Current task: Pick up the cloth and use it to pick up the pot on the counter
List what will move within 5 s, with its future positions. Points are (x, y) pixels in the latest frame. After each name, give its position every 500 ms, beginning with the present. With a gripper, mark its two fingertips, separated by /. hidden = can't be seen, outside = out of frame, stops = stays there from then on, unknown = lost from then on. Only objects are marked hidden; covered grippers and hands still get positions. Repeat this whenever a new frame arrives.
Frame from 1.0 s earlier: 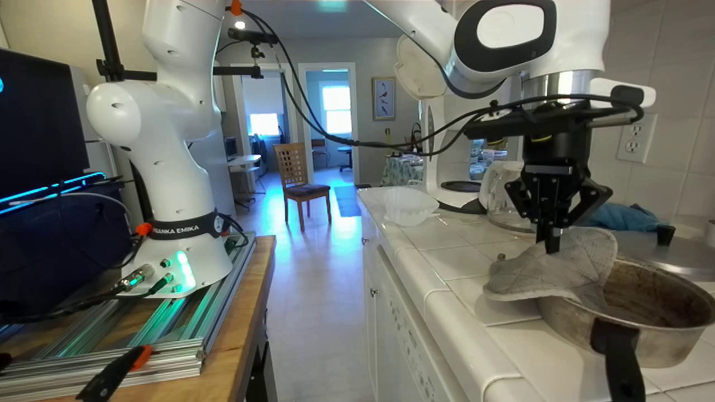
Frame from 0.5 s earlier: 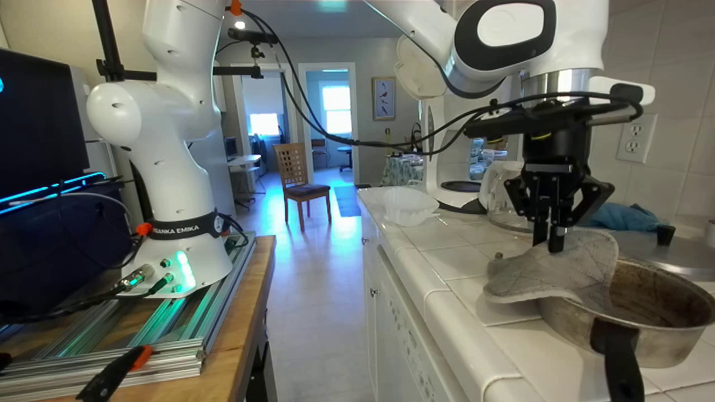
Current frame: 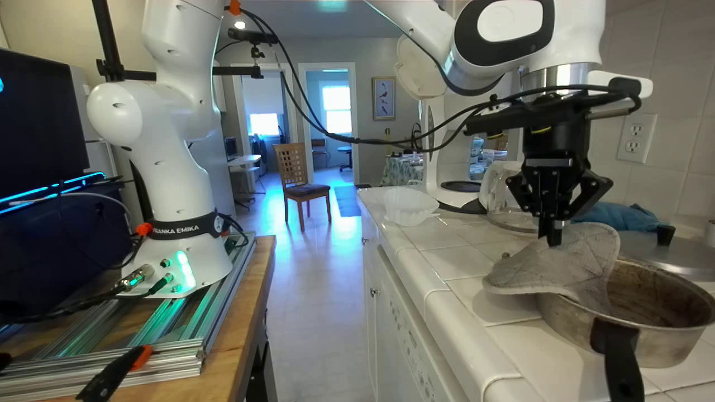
gray cloth pot holder: (560, 265) (560, 247) (549, 226) (531, 213) (516, 212) (503, 225) (493, 246) (489, 256) stops
gripper: (552, 245)/(547, 244) (555, 226)/(550, 225) (540, 201)/(535, 201) (523, 190)/(518, 190) (511, 190)/(507, 191) (499, 204)/(494, 204) (505, 215)/(483, 214) (521, 203)/(472, 201) (512, 183)/(469, 177) (505, 170)/(473, 160) (510, 153)/(480, 145)

